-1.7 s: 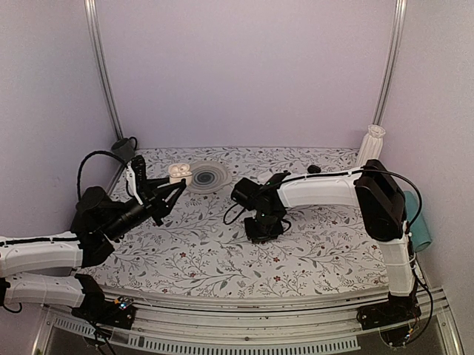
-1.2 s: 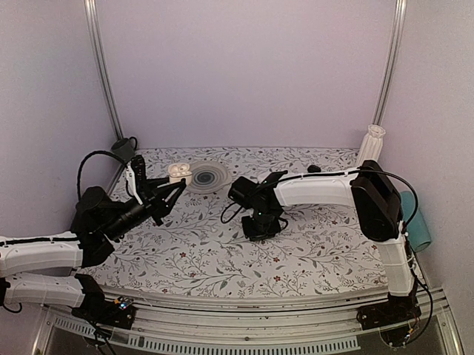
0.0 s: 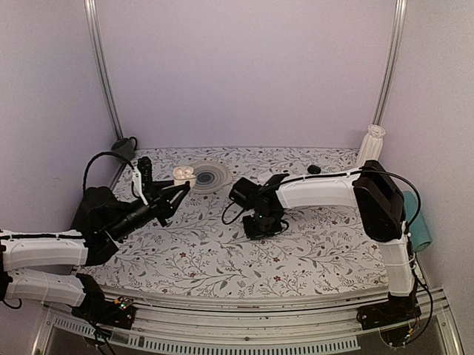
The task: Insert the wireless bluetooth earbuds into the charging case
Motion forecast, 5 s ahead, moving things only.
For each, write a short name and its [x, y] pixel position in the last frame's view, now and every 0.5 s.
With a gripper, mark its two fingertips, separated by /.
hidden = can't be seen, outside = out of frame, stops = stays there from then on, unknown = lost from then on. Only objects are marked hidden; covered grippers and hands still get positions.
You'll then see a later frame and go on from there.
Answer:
white earbud charging case: [184, 177] [186, 176] [193, 177] [208, 165] [214, 164] [215, 163] [215, 162] [215, 161] stops
robot's left gripper: [185, 183]/[188, 186] [186, 181]/[190, 184] [194, 182]/[198, 184] [209, 170]/[213, 173] [216, 170]/[218, 174] [217, 168]/[219, 172] [217, 167]/[219, 171] [216, 166]/[219, 169] stops
robot's right gripper: [257, 236]/[262, 235] [257, 214]/[261, 213] [250, 175]/[255, 174] [236, 153]/[241, 152] [225, 150]/[230, 149] [223, 149]/[228, 148] [221, 150]/[226, 149] [220, 150]/[226, 148] [219, 151]/[224, 150] stops

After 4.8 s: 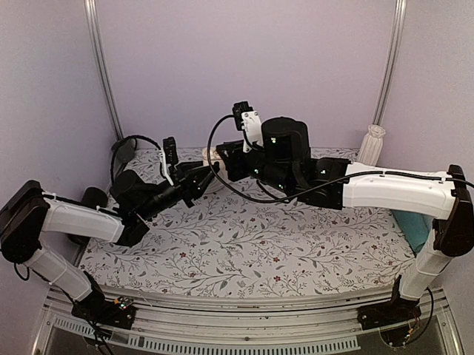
white earbud charging case: [213, 158] [212, 160] [211, 160] [209, 159] [207, 156] [201, 156] [193, 158] [181, 159] [164, 159] [157, 160] [158, 161]
white earbud: hidden hidden hidden hidden hidden hidden hidden [184, 157] [167, 157] [160, 158] [161, 159]
robot's left gripper: [215, 163]/[217, 167] [213, 165]/[216, 169] [212, 165]/[215, 170] [211, 165]/[214, 169] [208, 160]/[211, 165] [203, 159]/[207, 164] [198, 164]/[201, 169] [181, 164]/[185, 169] [164, 163]/[169, 167] [159, 165]/[164, 168] [160, 167]/[165, 171]
robot's right gripper: [217, 150]/[222, 149] [215, 153]/[220, 151] [214, 154]/[219, 152] [213, 154]/[219, 152] [209, 162]/[219, 159] [212, 175]/[228, 168] [228, 152]/[242, 153] [230, 169]/[243, 173] [213, 197]/[227, 197] [212, 229]/[224, 226] [212, 229]/[223, 226]

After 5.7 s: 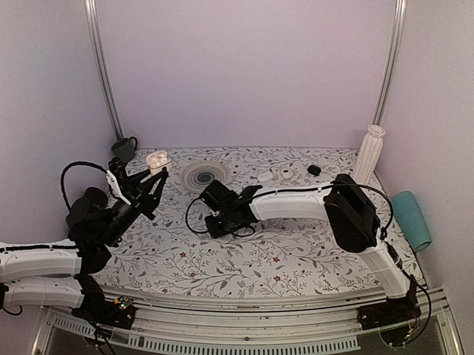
white earbud charging case: [159, 163] [165, 166] [173, 171] [181, 175] [192, 183] [203, 192] [214, 204] [224, 212] [225, 215] [227, 217] [229, 220]
white earbud: [161, 160] [168, 165] [176, 169] [184, 174] [195, 182] [207, 192] [217, 205] [226, 214] hidden hidden hidden
robot's left gripper: [161, 168]/[165, 171] [162, 169]/[166, 172] [163, 169]/[167, 173] [180, 179]/[184, 183] [193, 184]/[197, 189] [203, 198]/[207, 203] [219, 215]/[222, 221] [224, 214]/[227, 221] [227, 215]/[229, 222] [229, 217]/[231, 224] [231, 221]/[234, 227]
robot's right gripper: [212, 231]/[221, 228] [210, 232]/[217, 229] [213, 229]/[217, 227] [226, 227]/[230, 225] [232, 211]/[235, 210] [234, 215]/[236, 216] [237, 208]/[239, 209] [232, 214]/[235, 214] [231, 214]/[234, 214] [230, 218]/[233, 218] [231, 221]/[234, 221]

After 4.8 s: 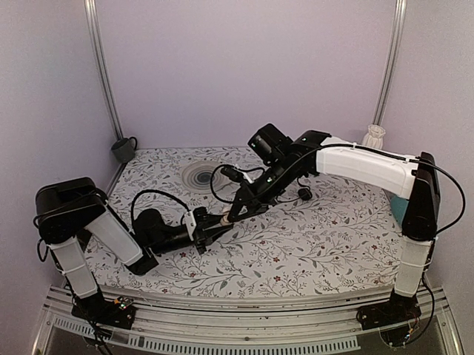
white earbud charging case: [228, 219] [232, 223] [236, 229] [237, 229] [237, 228] [237, 228] [238, 228] [238, 227] [226, 217] [217, 207] [214, 202]
white earbud: hidden hidden hidden hidden hidden hidden hidden [238, 226] [228, 216] [221, 206] [218, 201]
robot's left gripper: [230, 220]/[233, 226] [235, 224]/[237, 231] [239, 229]/[241, 236] [240, 229]/[242, 236] [239, 229]/[242, 234] [239, 229]/[242, 235] [240, 230]/[242, 235] [240, 230]/[242, 235] [225, 221]/[228, 226] [216, 212]/[219, 217] [213, 206]/[217, 211]
robot's right gripper: [230, 221]/[233, 220] [234, 224]/[237, 224] [237, 228]/[241, 228] [238, 228]/[242, 227] [238, 227]/[242, 226] [237, 227]/[242, 225] [237, 226]/[244, 224] [238, 223]/[247, 221] [258, 246]/[267, 242] [265, 267]/[271, 262] [264, 273]/[265, 271]

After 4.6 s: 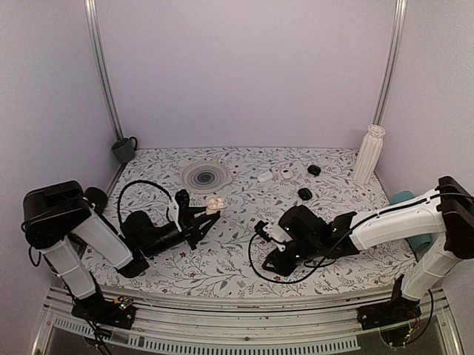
white earbud charging case: [216, 206] [214, 202] [212, 200] [210, 199] [209, 196] [208, 195] [207, 194] stops
white earbud: [219, 204] [217, 201] [216, 199] [214, 198] [212, 195] [212, 194] [211, 193] stops
robot's left gripper: [215, 209]/[218, 214] [213, 205]/[216, 210] [211, 205]/[215, 210] [210, 204]/[214, 208] [208, 200]/[212, 205] [208, 200]/[212, 205] [207, 198]/[211, 203] stops
robot's right gripper: [263, 267]/[269, 262] [261, 273]/[262, 272] [246, 265]/[249, 263] [257, 270]/[266, 264] [255, 275]/[265, 270] [240, 262]/[250, 258] [252, 259]/[261, 254] [251, 258]/[258, 254] [249, 265]/[261, 258] [247, 267]/[259, 260] [248, 261]/[257, 256]

